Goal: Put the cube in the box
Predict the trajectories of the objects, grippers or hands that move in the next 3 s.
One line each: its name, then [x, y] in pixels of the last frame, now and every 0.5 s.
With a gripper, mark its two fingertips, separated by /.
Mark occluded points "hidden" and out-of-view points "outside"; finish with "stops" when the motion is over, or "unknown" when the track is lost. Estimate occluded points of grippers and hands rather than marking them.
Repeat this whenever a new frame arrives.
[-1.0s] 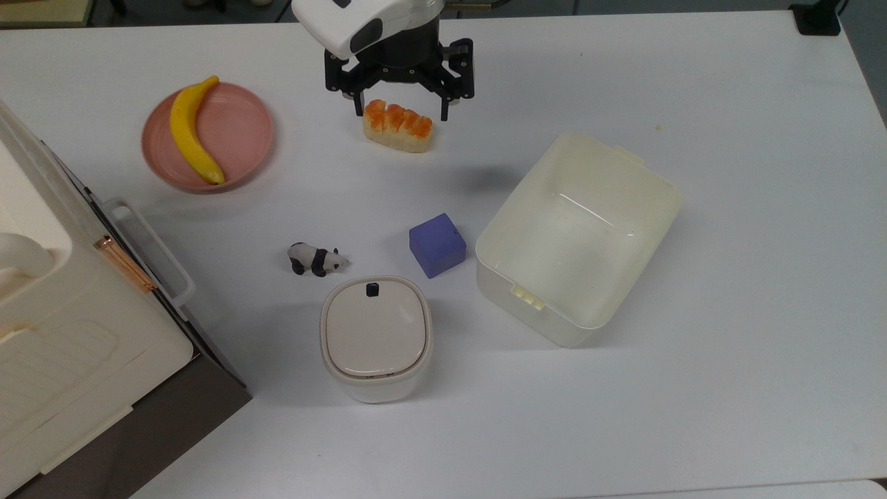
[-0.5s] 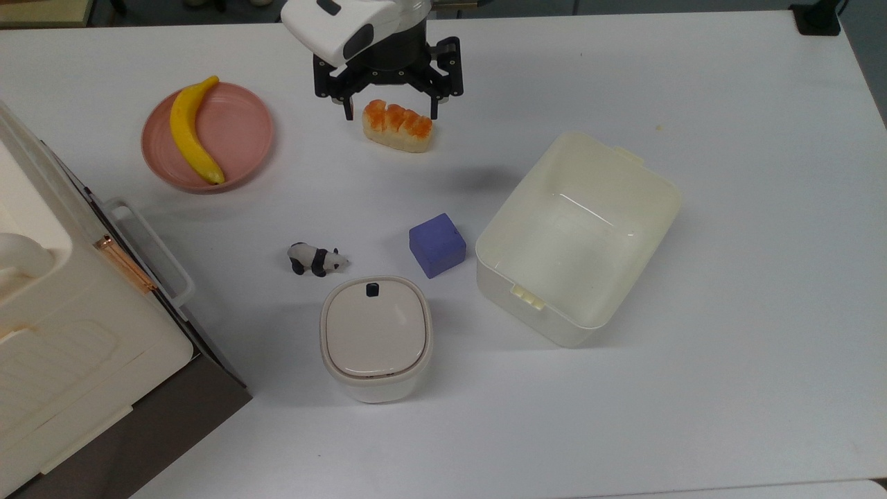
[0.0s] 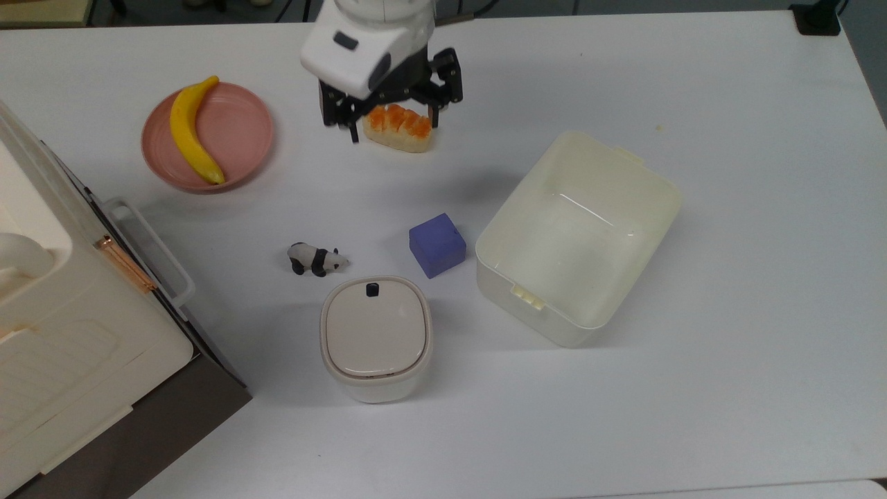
blue cube: [437, 245] [437, 245] [436, 244] [432, 240] [450, 201] [525, 187] [563, 255]
black two-finger gripper: [355, 141]/[435, 126] [380, 205]/[442, 175] [408, 238]/[462, 206] [413, 246]/[458, 218] [429, 210]/[468, 181] [502, 197]/[543, 165] [533, 208]/[591, 177]

